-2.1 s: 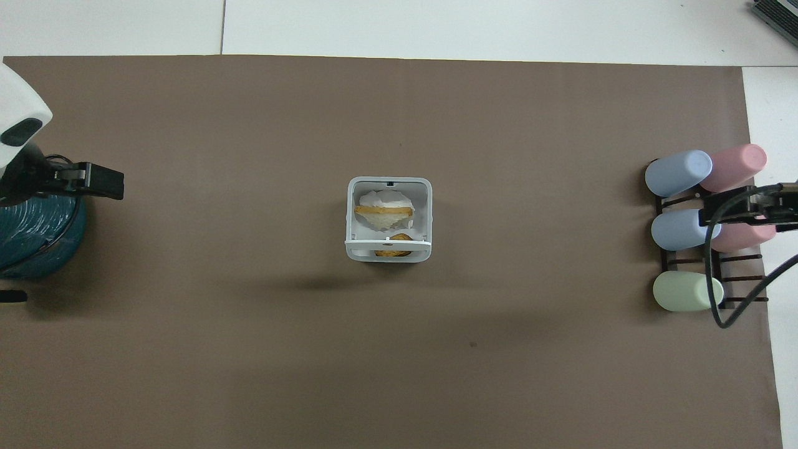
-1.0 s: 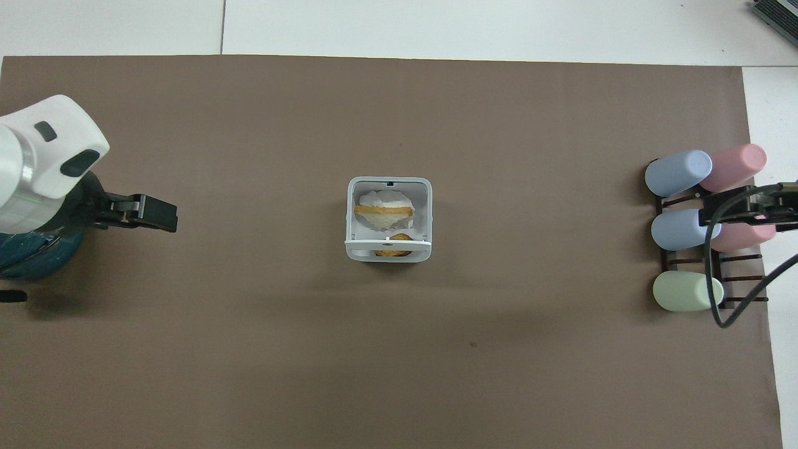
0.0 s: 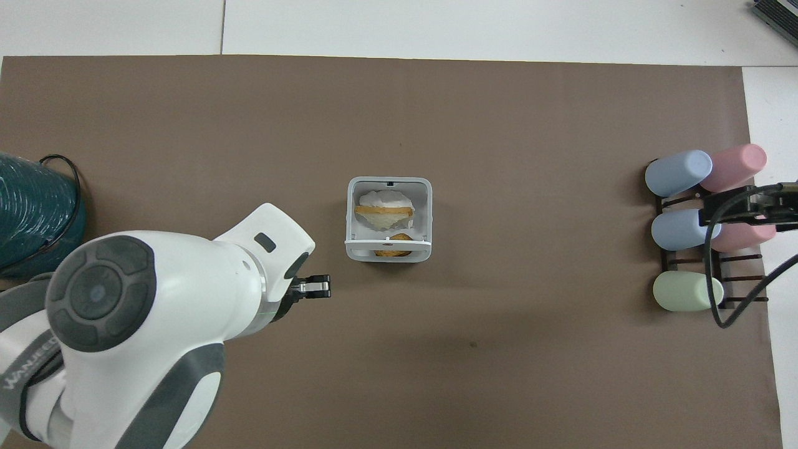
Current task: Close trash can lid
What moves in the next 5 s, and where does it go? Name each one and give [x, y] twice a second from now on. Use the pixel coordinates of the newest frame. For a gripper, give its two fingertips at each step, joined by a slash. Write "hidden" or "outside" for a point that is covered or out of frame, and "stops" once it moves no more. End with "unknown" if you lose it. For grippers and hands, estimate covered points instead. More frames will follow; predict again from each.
white trash can lid: [389, 247] [389, 247] [389, 242] [389, 229] [389, 223] stops
left gripper: [329, 284]/[329, 288] [376, 275]/[376, 278] [390, 239]/[390, 242] [379, 200]/[380, 204] [380, 194]/[382, 197] [377, 193]/[379, 197] [374, 192]/[375, 196] [373, 192]/[374, 196] [383, 191]/[385, 195] [390, 190]/[393, 194] [394, 190]/[396, 193]

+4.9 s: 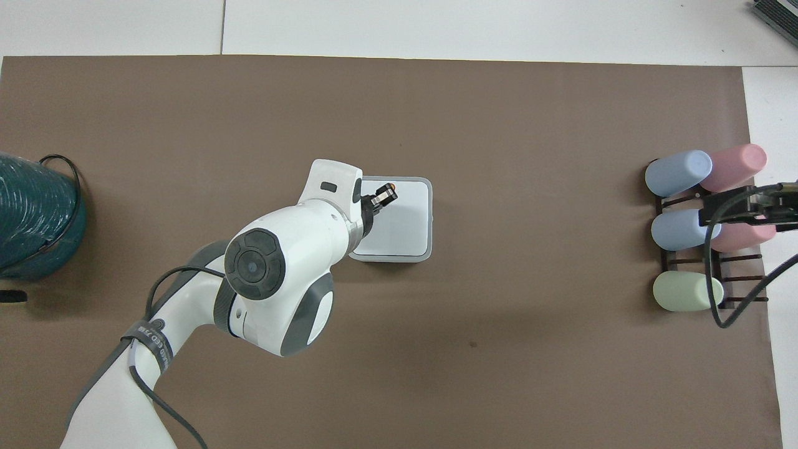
left gripper: [393, 190]/[395, 193] [395, 190]/[398, 193] [395, 190]/[398, 193] [397, 186]/[400, 190] [399, 182]/[401, 186] [350, 158]/[353, 162] [229, 149]/[230, 153] [158, 189]/[158, 193] [152, 226]/[152, 230] [162, 224]/[162, 228] [168, 215]/[168, 219]

